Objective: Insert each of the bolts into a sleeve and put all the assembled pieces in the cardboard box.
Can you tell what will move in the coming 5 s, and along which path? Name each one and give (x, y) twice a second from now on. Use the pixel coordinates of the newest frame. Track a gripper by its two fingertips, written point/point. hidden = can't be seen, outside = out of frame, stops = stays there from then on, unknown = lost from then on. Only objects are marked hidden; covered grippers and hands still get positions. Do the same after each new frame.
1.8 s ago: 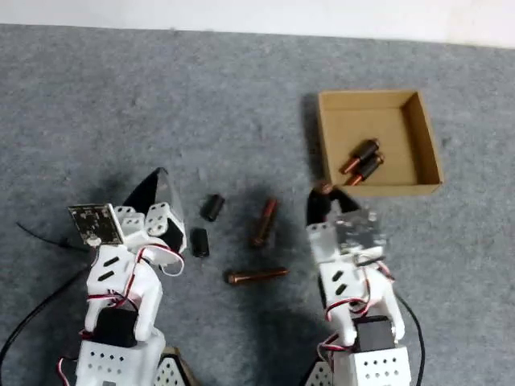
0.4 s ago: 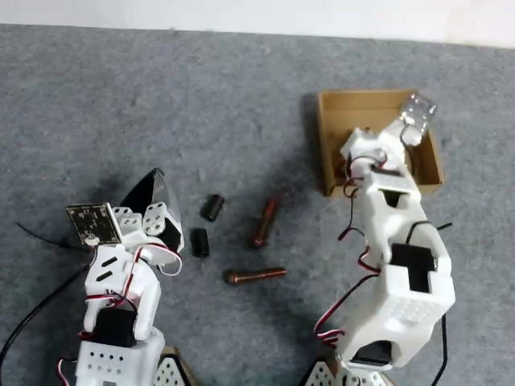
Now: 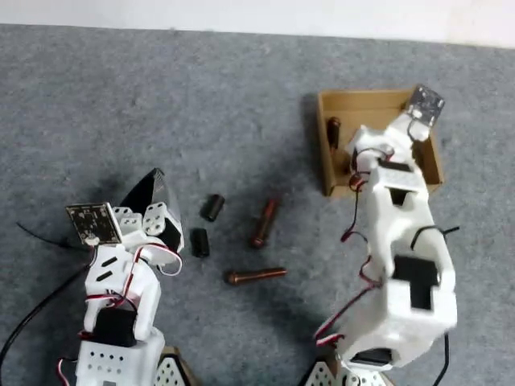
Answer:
black sleeve: (212, 207) (212, 207) (212, 207) hidden hidden hidden hidden hidden hidden (310, 179) (334, 194)
left gripper: (155, 170)/(161, 170) (155, 170)/(161, 170) (138, 168)/(143, 170) (136, 168)/(141, 170) (134, 168)/(139, 170) (133, 168)/(138, 170) (133, 168)/(138, 170) (133, 168)/(138, 170) (134, 168)/(140, 170) (137, 168)/(142, 170) (152, 175)/(158, 177)
right gripper: (352, 146)/(369, 155) (262, 165)/(284, 166) (213, 207)/(237, 204) (209, 207)/(233, 205) (205, 208)/(229, 206) (205, 208)/(225, 208) (209, 206)/(224, 207) (224, 197)/(239, 199) (258, 179)/(274, 181) (300, 181)/(318, 183) (325, 195)/(342, 200)

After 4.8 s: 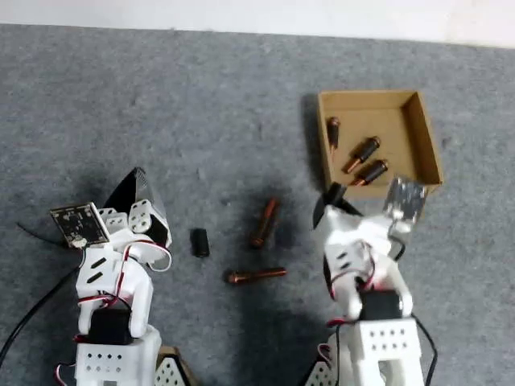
black sleeve: (333, 195) (334, 194) (336, 194) (337, 188) (345, 186) (351, 185) stops
copper bolt: (264, 223) (264, 223) (264, 223) (264, 223) (264, 223) (264, 223) (264, 223) (264, 223) (264, 223) (253, 209) (245, 196)
left gripper: (137, 168)/(142, 170) (175, 186)/(181, 188) (214, 207)/(221, 210) (231, 235)/(235, 246) (234, 254)/(235, 272) (232, 264)/(232, 284) (230, 268)/(230, 285) (229, 269)/(229, 283) (229, 270)/(229, 282) (213, 246)/(217, 256) (191, 219)/(199, 227)
right gripper: (324, 195)/(341, 200) (325, 195)/(342, 199) (326, 195)/(343, 199) (328, 189)/(345, 193) (335, 186)/(353, 190) (340, 184)/(358, 190) stops

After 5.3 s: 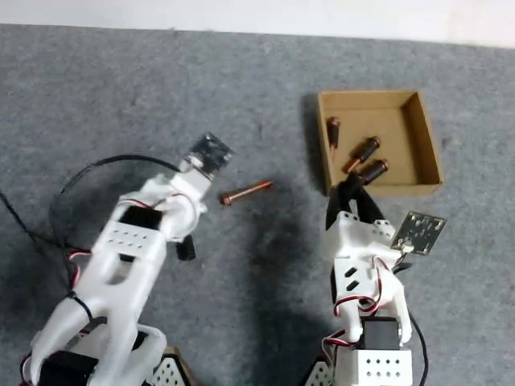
left gripper: (175, 207)/(184, 212) (167, 201)/(176, 206) (147, 187)/(156, 190) (125, 182)/(135, 181) (109, 177)/(117, 170) (101, 176)/(107, 167) (95, 175)/(100, 166) (99, 178)/(108, 173) (127, 184)/(136, 188) (131, 188)/(134, 197) (126, 185)/(129, 195)

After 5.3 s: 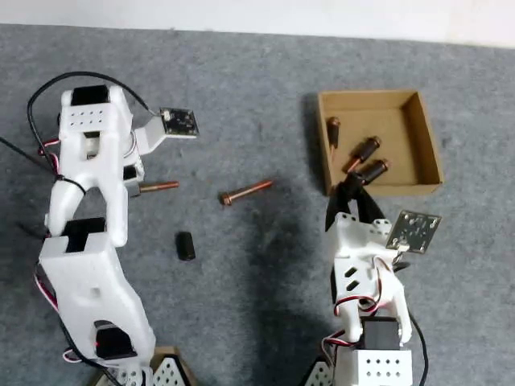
black sleeve: (351, 185) (351, 185) (351, 185) (351, 185) (349, 185) (341, 185) stops
copper bolt: (151, 187) (152, 195) (152, 202) (153, 207) (152, 207) (150, 207) (150, 206) (146, 207) (142, 208) (142, 207) (117, 180)
left gripper: (131, 183)/(134, 195) (135, 195)/(144, 194) (138, 207)/(153, 193) (142, 217)/(161, 193) (145, 221)/(162, 197) (145, 221)/(160, 197) (142, 219)/(155, 194) (135, 216)/(145, 196) (129, 212)/(134, 199) (129, 210)/(136, 196) (99, 179)/(108, 166)
right gripper: (340, 184)/(358, 190) (340, 184)/(358, 190) (340, 184)/(358, 190) (340, 184)/(358, 190) (339, 184)/(356, 189) (331, 185)/(350, 188) stops

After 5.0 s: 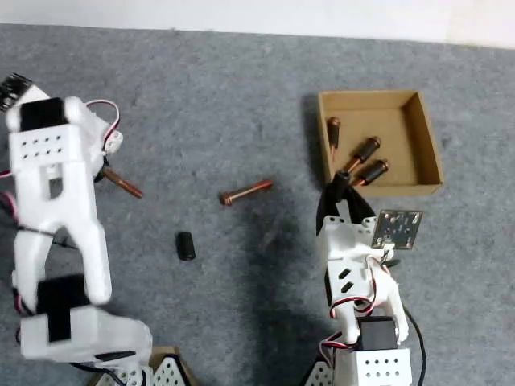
black sleeve: (340, 185) (340, 185) (340, 185) (327, 188) (293, 196) (281, 202) (275, 209) (269, 214) (263, 217) (258, 220) (257, 223)
copper bolt: (117, 180) (102, 202) (102, 211) (116, 204) (154, 171) (186, 171) (215, 179) (239, 186) (239, 192) (239, 198) (249, 216)
left gripper: (99, 179)/(108, 166) (83, 197)/(93, 184) (83, 208)/(95, 194) (99, 202)/(112, 188) (139, 171)/(152, 158) (170, 169)/(184, 157) (199, 175)/(214, 164) (222, 180)/(238, 170) (223, 183)/(237, 175) (223, 187)/(237, 179) (234, 204)/(249, 198)
right gripper: (330, 185)/(348, 188) (330, 185)/(348, 188) (330, 185)/(348, 188) (317, 189)/(335, 190) (284, 198)/(302, 193) (273, 206)/(290, 199) (266, 213)/(284, 204) (261, 219)/(277, 209) (256, 222)/(272, 211) (251, 224)/(267, 213) (249, 227)/(265, 215)

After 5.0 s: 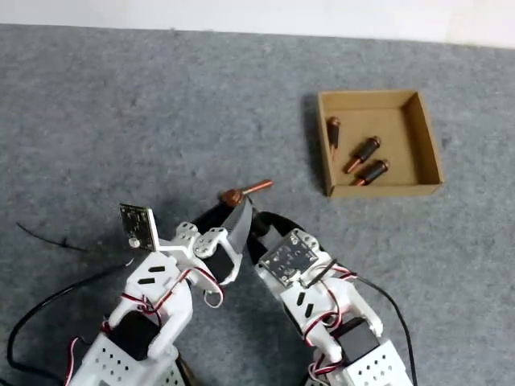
black sleeve: (257, 223) (258, 221) (274, 214) (293, 205) (314, 193) (335, 180) (342, 179) (367, 164) (388, 154) hidden hidden
copper bolt: (249, 216) (262, 226) (277, 218) (295, 208) (315, 194) (335, 180) (342, 178) (365, 167) (385, 159) hidden hidden
left gripper: (234, 204)/(249, 198) (241, 211)/(279, 215) (199, 185)/(231, 176) (171, 172)/(196, 157) (165, 177)/(182, 168) (159, 181)/(168, 180) (156, 183)/(162, 184) stops
right gripper: (249, 227)/(265, 215) (251, 225)/(267, 213) (266, 215)/(283, 206) (284, 204)/(301, 197) (305, 190)/(323, 186) (326, 177)/(345, 175) (332, 176)/(351, 175) (358, 165)/(375, 168) (379, 155)/(395, 161) (381, 154)/(403, 165) (346, 168)/(374, 174)

